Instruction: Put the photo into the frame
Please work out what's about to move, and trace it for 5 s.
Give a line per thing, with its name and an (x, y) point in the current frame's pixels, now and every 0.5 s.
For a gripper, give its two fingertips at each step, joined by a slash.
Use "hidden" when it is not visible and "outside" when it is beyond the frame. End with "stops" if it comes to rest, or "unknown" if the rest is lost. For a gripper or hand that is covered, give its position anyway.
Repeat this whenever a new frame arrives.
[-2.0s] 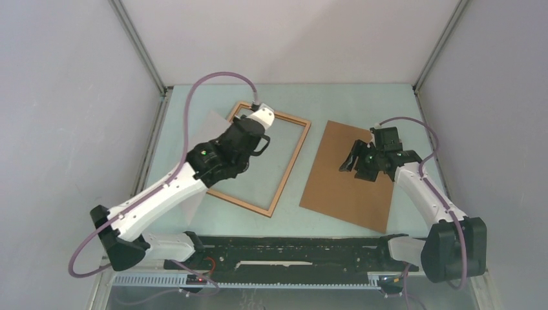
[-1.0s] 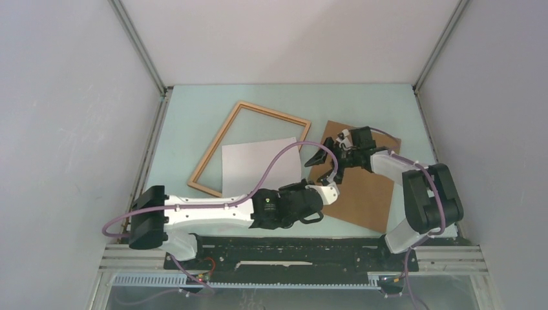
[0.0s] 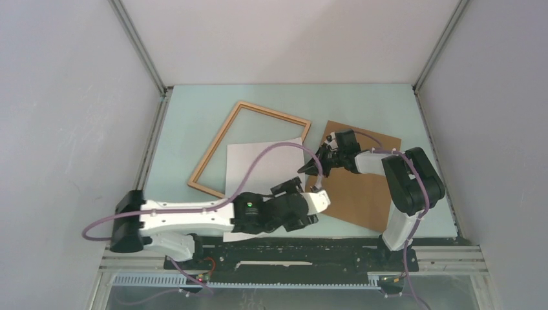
white photo sheet: (266, 188) (267, 178) (266, 166) (259, 153) (253, 150) (255, 152) stops
robot's left gripper: (289, 188)/(299, 211) (211, 137)/(235, 133) (195, 162)/(214, 150) (204, 163)/(220, 149) (207, 165)/(222, 151) (205, 163)/(220, 149) (201, 158)/(217, 145) (214, 148)/(234, 140) (225, 150)/(245, 145) (227, 167)/(247, 162) (226, 168)/(246, 163)
robot's right gripper: (298, 171)/(298, 171) (301, 168)/(301, 168) (302, 157)/(302, 157) (291, 143)/(291, 143) (284, 140)/(284, 140) (283, 141)/(288, 146) (284, 145)/(300, 151) (297, 153)/(316, 156) (269, 186)/(281, 188) (269, 193)/(281, 194) (269, 194)/(282, 195)

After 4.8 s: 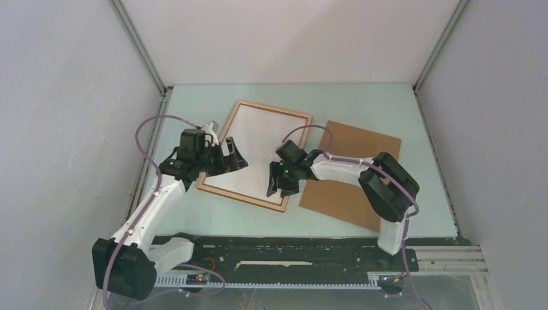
brown backing board: (354, 174) (354, 174) (354, 174) (354, 174) (354, 174) (350, 171) (343, 165) (333, 161) (328, 162) (323, 163) (322, 162)
robot's left gripper: (226, 169)/(246, 163) (234, 168)/(253, 163) (277, 170)/(297, 169) (304, 169)/(327, 169) (300, 181)/(323, 181) (307, 184)/(329, 181) (304, 172)/(325, 165) (290, 166)/(309, 157) (280, 168)/(299, 161) (275, 165)/(294, 160) (270, 164)/(289, 160)
robot's right gripper: (268, 195)/(281, 196) (282, 171)/(298, 173) (345, 172)/(359, 183) (375, 175)/(386, 191) (386, 184)/(397, 201) (381, 180)/(391, 195) (374, 174)/(383, 188) (358, 174)/(368, 187) (351, 174)/(360, 187) (346, 177)/(355, 189) (345, 177)/(355, 189)

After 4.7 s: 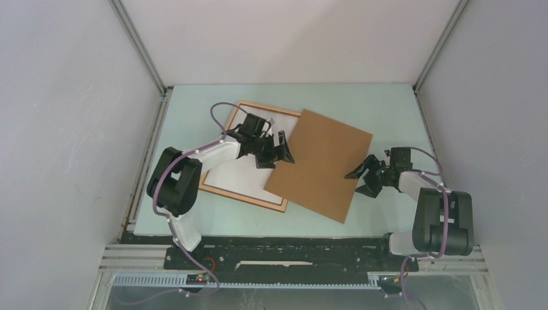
brown backing board: (321, 164) (322, 161) (324, 158) (324, 156) (324, 157) (326, 158) (329, 159) (324, 156) (323, 155) (332, 159) (343, 164)
robot's left gripper: (275, 166)/(293, 161) (271, 166)/(290, 162) (280, 161)/(286, 159) (286, 156)/(290, 154) (290, 158)/(292, 157) (291, 162)/(299, 160) (302, 159)/(302, 159) (297, 149)/(297, 149) (303, 149)/(303, 149) (319, 157)/(329, 160) (335, 157)/(348, 161)
robot's right gripper: (345, 177)/(355, 189) (345, 177)/(355, 189) (344, 177)/(354, 189) (342, 177)/(353, 188) (342, 178)/(353, 189) (343, 178)/(353, 189) (344, 179)/(355, 190) (355, 177)/(368, 187) (345, 170)/(356, 184) (345, 150)/(354, 165) (356, 135)/(365, 151)

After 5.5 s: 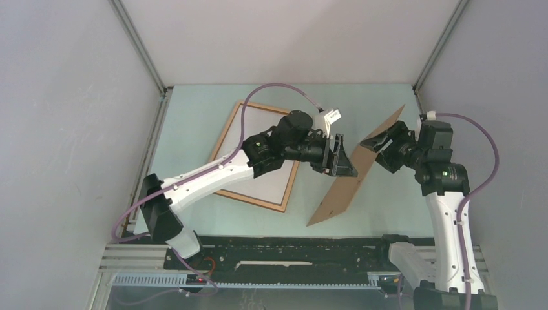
white photo sheet: (258, 153) (258, 153) (258, 153) (258, 153) (266, 153) (271, 152) (272, 152) stops
wooden picture frame: (258, 153) (258, 153) (258, 153) (258, 153) (266, 153) (271, 153) (272, 153) stops
brown backing board: (355, 170) (360, 177) (363, 170) (341, 150) (314, 144) (291, 141) (281, 138) (276, 138) (275, 141) stops
robot's left gripper: (344, 169)/(357, 173) (319, 154)/(332, 159) (218, 134)/(239, 128) (205, 155)/(222, 143) (220, 154)/(233, 142) (227, 153)/(238, 142) (228, 152)/(239, 141) stops
robot's right gripper: (362, 143)/(372, 155) (382, 165)/(382, 165) (387, 159)/(387, 159) (371, 136)/(371, 136) (339, 133)/(339, 133) (312, 129)/(312, 129) (306, 124)/(306, 124) (300, 124)/(300, 124) (300, 131)/(300, 131) (299, 133)/(299, 133) (299, 136)/(299, 136)

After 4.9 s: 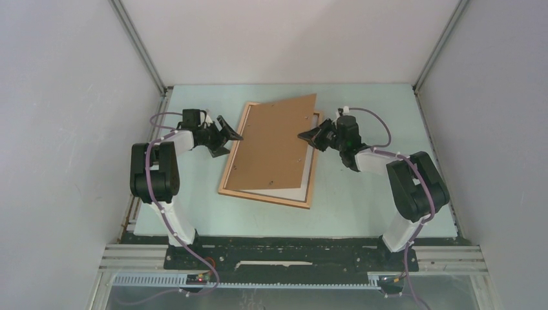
brown backing board: (273, 144) (273, 144) (275, 148) (277, 151) (279, 152) stops
robot's left gripper: (231, 150)/(242, 138) (231, 150)/(243, 138) (231, 150)/(243, 138) (232, 151)/(244, 139) (238, 154)/(250, 142) (238, 154)/(250, 142) (238, 154)/(250, 142) (237, 155)/(249, 143) (237, 155)/(250, 144) (237, 156)/(250, 144) (242, 157)/(255, 146)
robot's right gripper: (299, 136)/(299, 136) (298, 137)/(298, 137) (299, 141)/(302, 145) (301, 150)/(315, 155) (307, 159)/(324, 162) (306, 157)/(320, 162) (308, 150)/(321, 156) (306, 144)/(318, 150) (305, 144)/(319, 150) (303, 134)/(319, 139) (317, 171)/(336, 173)

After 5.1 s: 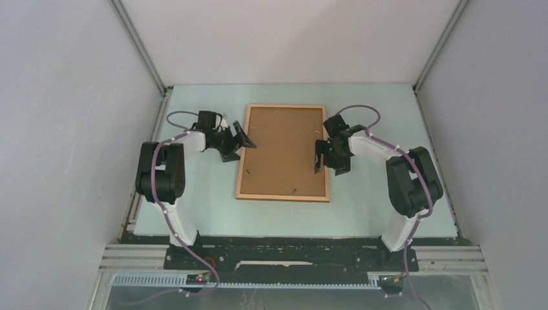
robot's right gripper: (316, 172)/(335, 174) (315, 170)/(330, 172) (317, 171)/(329, 172) (325, 172)/(328, 172) (320, 170)/(329, 170) (312, 143)/(329, 144) (314, 132)/(329, 132) (319, 132)/(331, 133) (321, 130)/(327, 130) (322, 130)/(328, 131) (319, 134)/(330, 135)

